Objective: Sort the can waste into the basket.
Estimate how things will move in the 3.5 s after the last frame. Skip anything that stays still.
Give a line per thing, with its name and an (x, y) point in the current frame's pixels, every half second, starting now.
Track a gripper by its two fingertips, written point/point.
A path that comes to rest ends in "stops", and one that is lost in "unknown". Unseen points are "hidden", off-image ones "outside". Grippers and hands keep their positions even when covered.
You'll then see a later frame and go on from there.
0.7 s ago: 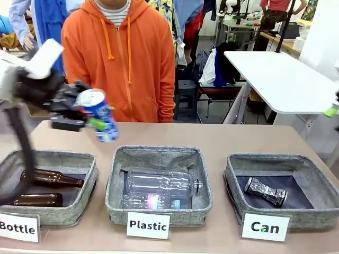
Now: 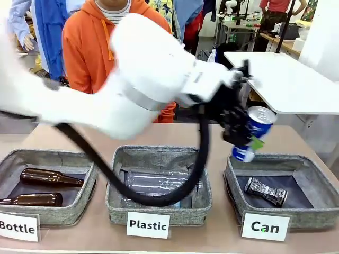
blue Pocari Sweat can: (253, 134) (270, 147) (277, 157) (275, 175) (286, 186) (291, 187) stops
robot's left gripper: (263, 147)/(261, 134) (285, 168)/(281, 158) (285, 168)/(282, 157) (283, 177)/(278, 161) (284, 176)/(279, 155) (246, 144)/(240, 129) (153, 105)/(151, 105) (80, 114)/(84, 119)
robot's right gripper: outside outside outside outside outside outside (257, 109)/(261, 88) (227, 116)/(229, 97)

